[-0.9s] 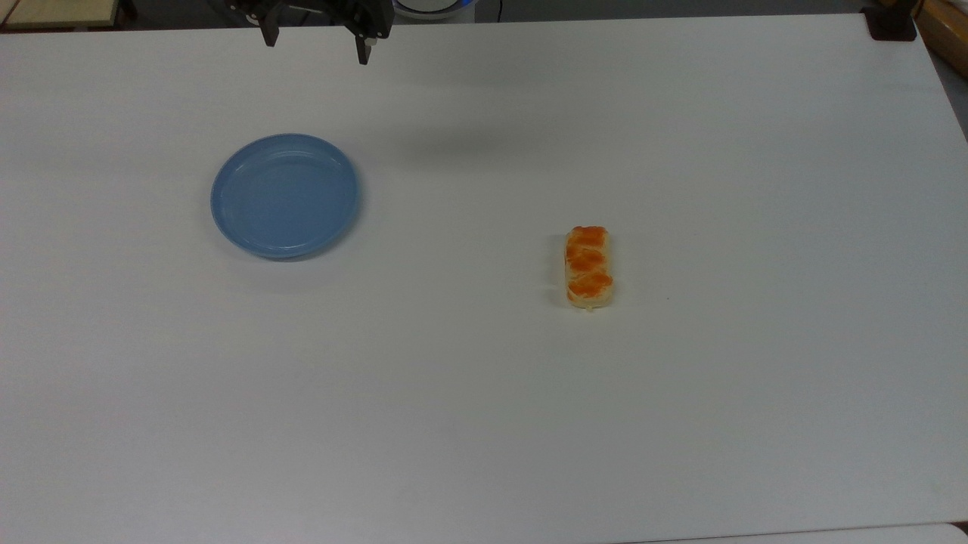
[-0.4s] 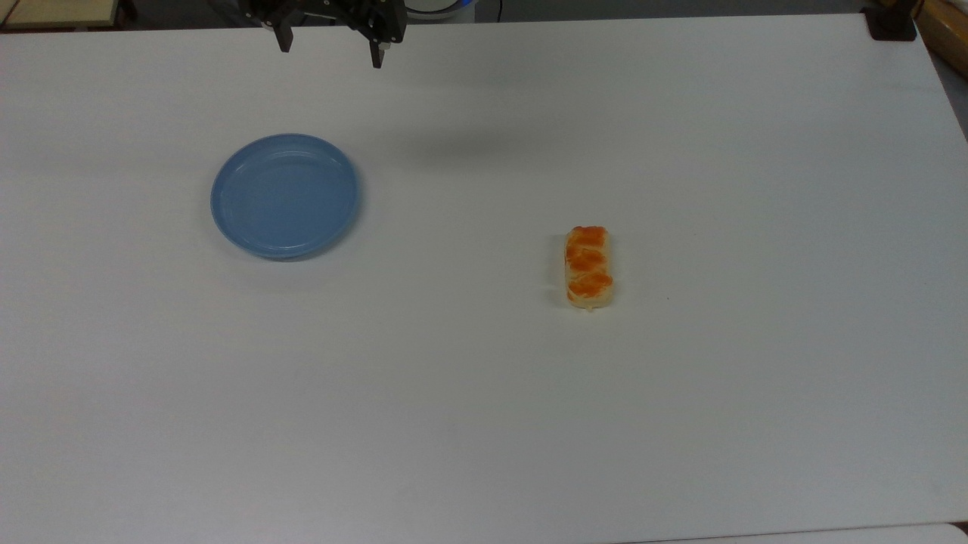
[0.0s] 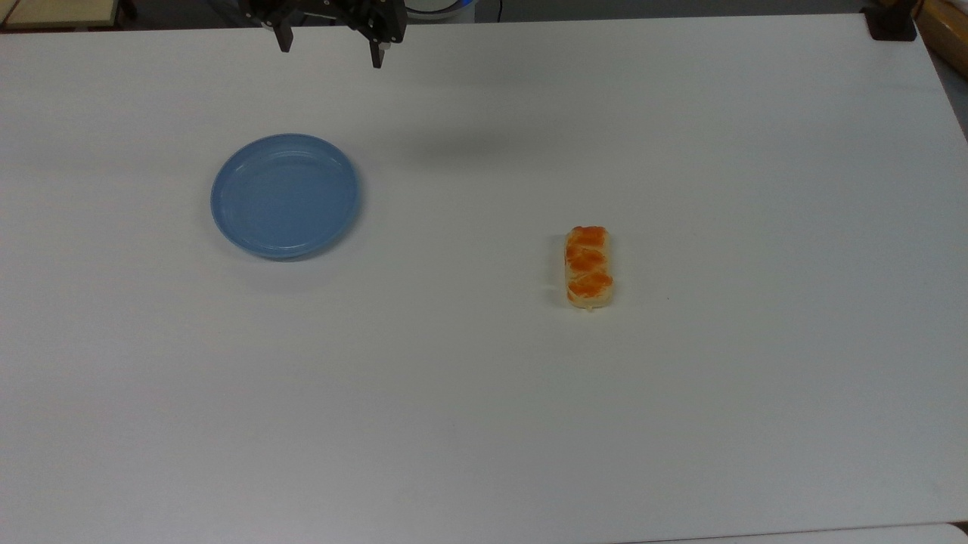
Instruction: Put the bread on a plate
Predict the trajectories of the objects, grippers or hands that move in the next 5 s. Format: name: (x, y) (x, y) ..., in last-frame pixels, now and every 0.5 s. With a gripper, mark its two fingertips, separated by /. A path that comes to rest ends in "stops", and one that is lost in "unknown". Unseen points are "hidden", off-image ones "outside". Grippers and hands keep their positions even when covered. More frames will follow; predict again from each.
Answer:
golden-topped bread: (588, 267) (588, 267) (588, 267) (588, 267) (588, 267) (589, 268) (590, 265) (574, 239) (419, 174) (303, 149) (287, 170)
gripper: (291, 46)/(374, 61) (335, 62)/(417, 73) (445, 148)/(523, 157) (514, 212)/(585, 221) (550, 240)/(615, 250) (560, 261)/(620, 272) (584, 271)/(602, 274) (577, 248)/(592, 250) (416, 160)/(431, 162) (286, 129)/(302, 131) (282, 167)/(297, 169)

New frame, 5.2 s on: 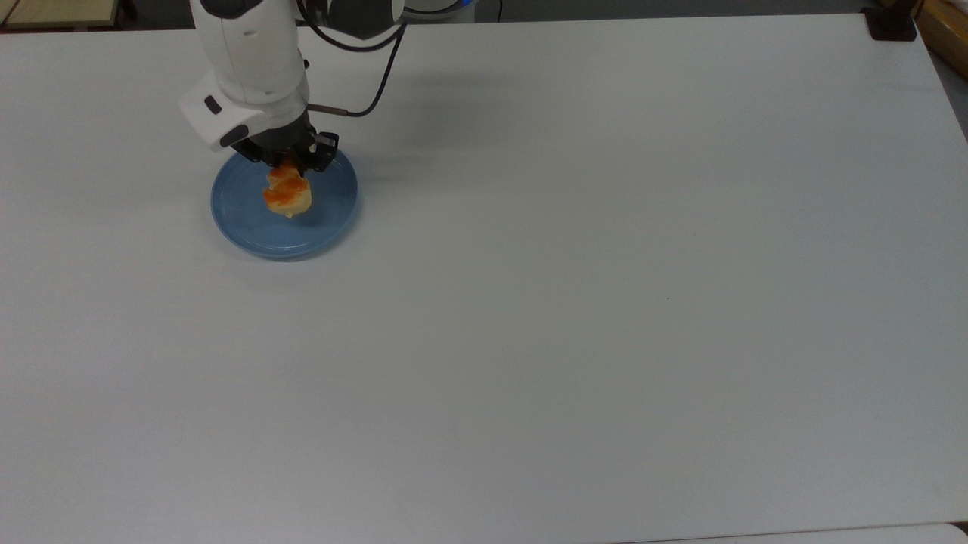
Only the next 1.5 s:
gripper: (284, 173)/(301, 176) (265, 174)/(323, 186) (247, 157)/(313, 179) (307, 100)/(385, 119)

